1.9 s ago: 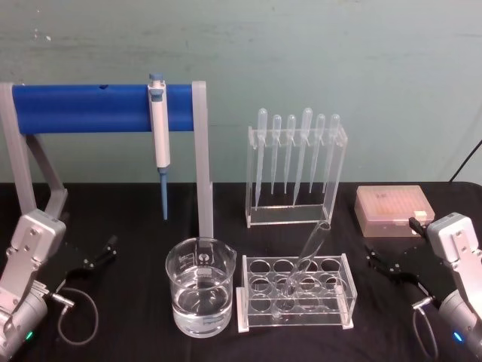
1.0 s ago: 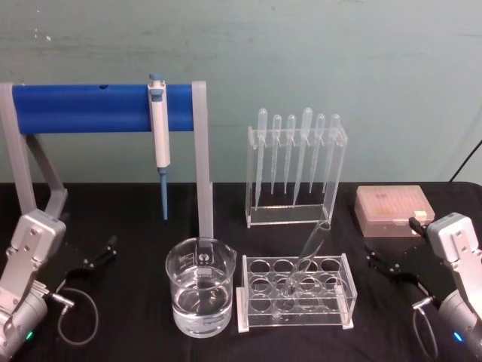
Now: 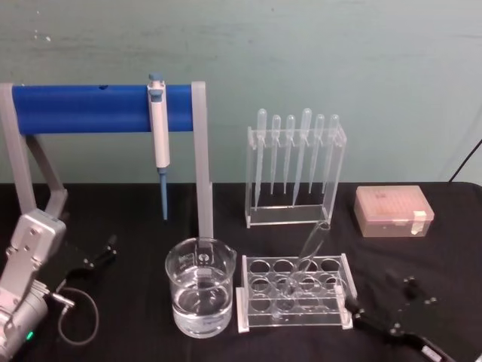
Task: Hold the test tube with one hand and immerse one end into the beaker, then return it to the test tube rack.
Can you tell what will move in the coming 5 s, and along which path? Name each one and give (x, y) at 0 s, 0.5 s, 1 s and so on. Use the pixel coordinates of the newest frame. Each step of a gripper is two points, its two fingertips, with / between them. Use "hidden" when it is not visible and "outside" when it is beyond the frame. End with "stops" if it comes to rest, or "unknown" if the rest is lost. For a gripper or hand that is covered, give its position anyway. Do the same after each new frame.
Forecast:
glass test tube: (300, 269) (300, 269) (300, 269) (300, 268) (300, 268) (300, 262) (300, 238) (299, 223) (296, 219) stops
right gripper: (347, 298)/(389, 272) (295, 259)/(331, 238) (279, 235)/(319, 221) (282, 233)/(311, 222) (284, 231)/(303, 223) (285, 224)/(295, 218) (279, 198)/(290, 191) (275, 183)/(285, 176) (270, 179)/(280, 172) stops

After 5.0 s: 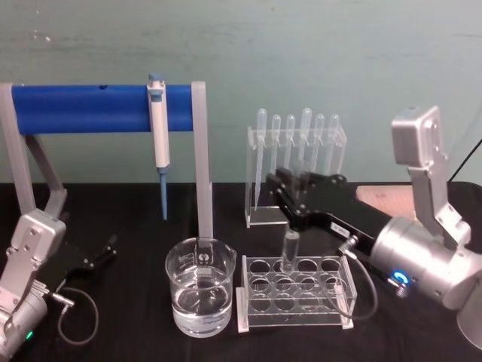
glass test tube: (294, 216) (254, 211) (214, 206) (195, 222) (193, 243) (197, 252) stops
right gripper: (268, 177)/(279, 170) (225, 172)/(236, 165) (183, 167)/(193, 160) (163, 184)/(173, 176) (162, 208)/(172, 199) (166, 218)/(177, 209) (170, 221)/(181, 213) stops

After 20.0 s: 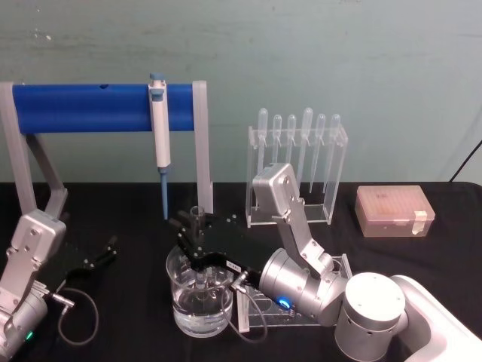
glass test tube: (200, 254) (200, 254) (200, 253) (196, 233) (197, 192) (256, 180) (305, 199) (316, 215) (302, 222) (292, 230) (289, 238)
right gripper: (170, 221)/(181, 213) (170, 221)/(181, 213) (171, 219)/(181, 211) (166, 198)/(176, 189) (165, 153)/(175, 145) (225, 138)/(236, 130) (277, 158)/(288, 150) (290, 175)/(301, 168) (277, 182)/(287, 176) (267, 191)/(277, 184) (264, 198)/(275, 192)

